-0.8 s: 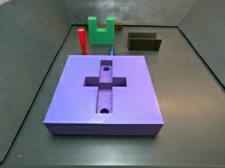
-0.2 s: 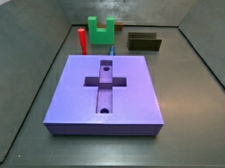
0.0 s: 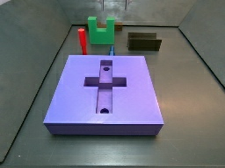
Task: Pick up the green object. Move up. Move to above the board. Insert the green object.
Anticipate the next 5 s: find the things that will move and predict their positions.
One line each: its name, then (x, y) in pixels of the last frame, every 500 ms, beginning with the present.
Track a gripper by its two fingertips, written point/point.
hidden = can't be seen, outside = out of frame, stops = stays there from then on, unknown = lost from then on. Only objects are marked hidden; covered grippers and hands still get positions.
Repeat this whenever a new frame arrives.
gripper: (125, 10)/(103, 10) (124, 17)/(103, 17) (123, 26)/(102, 26) (116, 28)/(107, 28) (117, 27)/(107, 27) (117, 27)/(108, 27) (116, 29)/(106, 29) (117, 8)/(106, 8) outside outside outside

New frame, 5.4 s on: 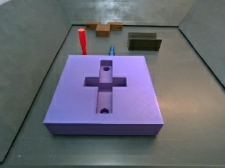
green U-shaped block: hidden (90, 0) (91, 13) (92, 26) (93, 39) (94, 49) (105, 45) (112, 47) (112, 55) (111, 60) (105, 65)
gripper: outside outside (124, 7)/(103, 5) (123, 27)/(103, 25) (120, 38)/(102, 36) (120, 50)/(102, 48) (134, 41)/(115, 40) (139, 44)/(120, 44) (140, 52)/(123, 52) (136, 58)/(119, 57) (128, 63)/(112, 63)

